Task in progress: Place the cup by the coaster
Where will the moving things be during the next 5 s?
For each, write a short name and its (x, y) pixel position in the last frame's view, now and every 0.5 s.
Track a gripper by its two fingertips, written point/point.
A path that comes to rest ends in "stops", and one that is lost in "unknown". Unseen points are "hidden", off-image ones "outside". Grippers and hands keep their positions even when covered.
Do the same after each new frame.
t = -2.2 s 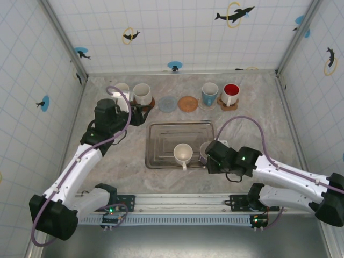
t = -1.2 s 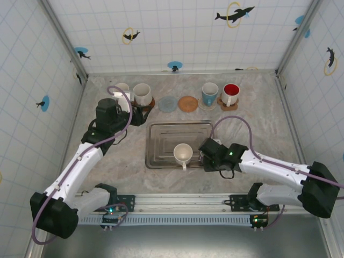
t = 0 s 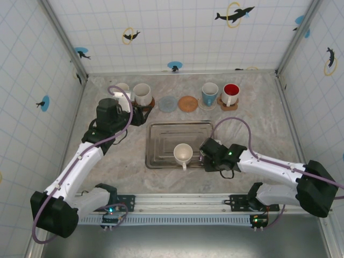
purple mug: (208, 153) (210, 148) (206, 137) (200, 124) (194, 111) (188, 101) (187, 97) stops
robot's right gripper: (209, 164)/(212, 164) (212, 161)/(215, 160) (211, 154)/(214, 154) (206, 141)/(209, 140) (196, 122)/(198, 122) (191, 112)/(193, 112) (189, 106)/(191, 106) stops

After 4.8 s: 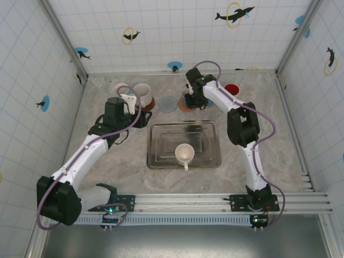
robot's left gripper: (141, 112)/(151, 114) (141, 112)/(151, 114) (141, 112)/(151, 114) (141, 112)/(151, 114) (141, 112)/(151, 114) (140, 112)/(150, 113) (140, 112)/(150, 112) (147, 113)/(157, 115) (160, 123)/(170, 127) (173, 141)/(184, 146) (178, 156)/(190, 162)
robot's right gripper: (190, 107)/(193, 106) (190, 107)/(192, 107) (190, 107)/(192, 107) (189, 107)/(193, 107) (187, 106)/(194, 106) (190, 107)/(198, 106) (194, 111)/(203, 111) (197, 116)/(207, 116) (200, 123)/(210, 124) (202, 123)/(212, 124) (204, 123)/(214, 125)

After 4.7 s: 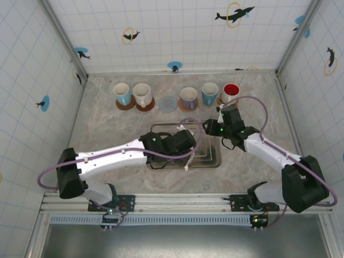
robot's left gripper: (177, 149)/(188, 155) (179, 157)/(190, 164) (178, 160)/(189, 166) (179, 160)/(189, 165) (178, 162)/(188, 167) (181, 164)/(191, 169) (180, 165)/(189, 170) (178, 165)/(186, 168) (180, 164)/(187, 167) (181, 163)/(186, 166) (179, 161)/(186, 164)

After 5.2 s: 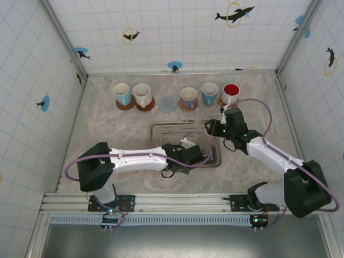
cream mug: (187, 152) (187, 151) (185, 145) (181, 135) (176, 119) (171, 104) (168, 96) stops
robot's left gripper: (179, 161)/(185, 163) (181, 161)/(183, 162) (180, 157)/(182, 158) (175, 148)/(177, 149) (166, 130)/(168, 130) (169, 112)/(171, 112) (166, 104)/(168, 104) stops
robot's right gripper: (205, 124)/(215, 126) (205, 124)/(215, 126) (206, 125)/(215, 127) (205, 126)/(214, 127) (202, 127)/(211, 129) (203, 127)/(212, 129) (206, 130)/(215, 132) (206, 131)/(215, 133) stops

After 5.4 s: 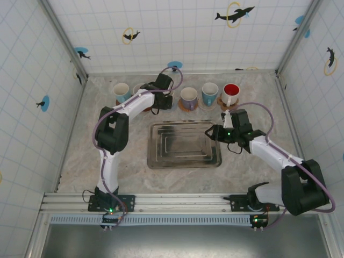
robot's left gripper: (164, 105)/(166, 106) (165, 106)/(166, 106) (165, 106)/(167, 106) (164, 106)/(169, 106) (164, 105)/(169, 106) (162, 102)/(169, 102) (159, 102)/(166, 103) (144, 106)/(157, 107) (97, 120)/(117, 112) (87, 128)/(105, 119) (95, 121)/(114, 116)
robot's right gripper: (206, 132)/(214, 134) (205, 132)/(213, 135) (205, 133)/(213, 135) (205, 133)/(214, 136) (205, 133)/(214, 136) (205, 133)/(214, 136) (206, 132)/(214, 135) (211, 129)/(221, 132) (239, 121)/(257, 128) (252, 121)/(271, 128) (248, 114)/(267, 119)

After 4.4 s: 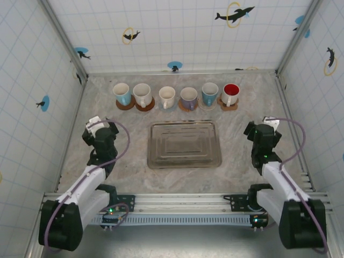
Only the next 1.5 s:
robot's left gripper: (87, 128)/(106, 119) (94, 121)/(113, 116) (101, 119)/(120, 116) (102, 118)/(121, 116)
robot's right gripper: (253, 122)/(272, 130) (248, 115)/(267, 120) (245, 114)/(264, 118) (245, 114)/(264, 118)

